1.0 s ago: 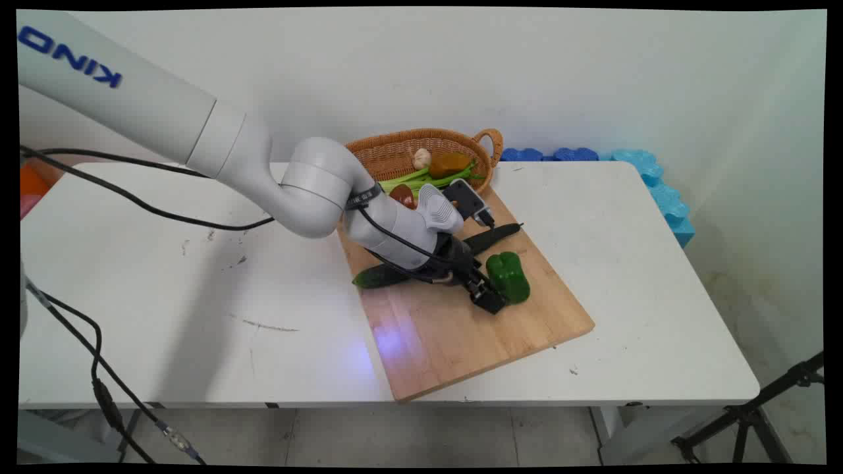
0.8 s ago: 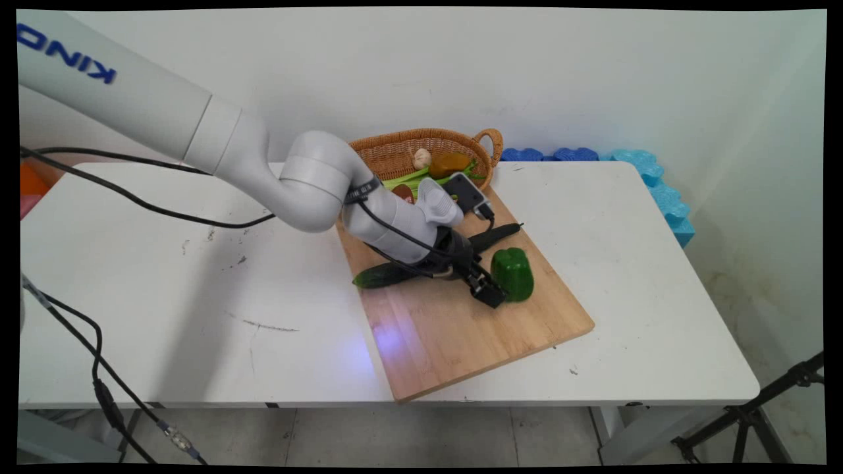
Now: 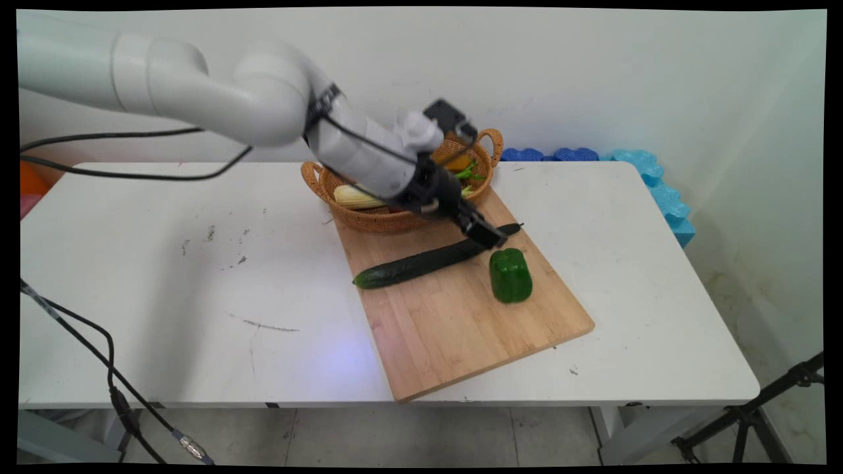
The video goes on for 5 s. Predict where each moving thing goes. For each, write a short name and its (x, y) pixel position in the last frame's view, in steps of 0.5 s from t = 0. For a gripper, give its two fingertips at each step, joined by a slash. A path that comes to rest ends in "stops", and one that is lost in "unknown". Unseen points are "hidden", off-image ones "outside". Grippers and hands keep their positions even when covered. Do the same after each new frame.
black two-finger gripper: (498, 246)/(502, 236) (478, 213)/(486, 205) (422, 204)/(427, 196) (371, 210)/(379, 200) (355, 210)/(363, 201) (364, 199)/(371, 190) (390, 180)/(395, 171) (415, 160)/(419, 151) (440, 166)/(440, 154) (459, 180)/(454, 164) (464, 175)/(457, 159)

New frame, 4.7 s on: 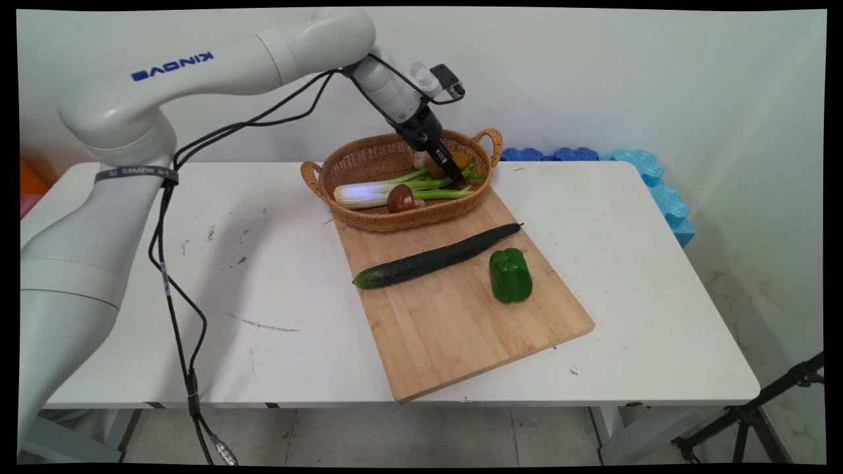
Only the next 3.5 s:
yellow-brown potato: (452, 167) (454, 159) (456, 151) (457, 143) (449, 176) (436, 231) (431, 268) (432, 284)
black two-finger gripper: (462, 183)/(456, 165) (465, 171)/(458, 156) (466, 161)/(461, 148) (466, 153)/(463, 139) (459, 186)/(457, 170) (447, 242)/(445, 224) (439, 280)/(439, 261) (439, 298)/(439, 278)

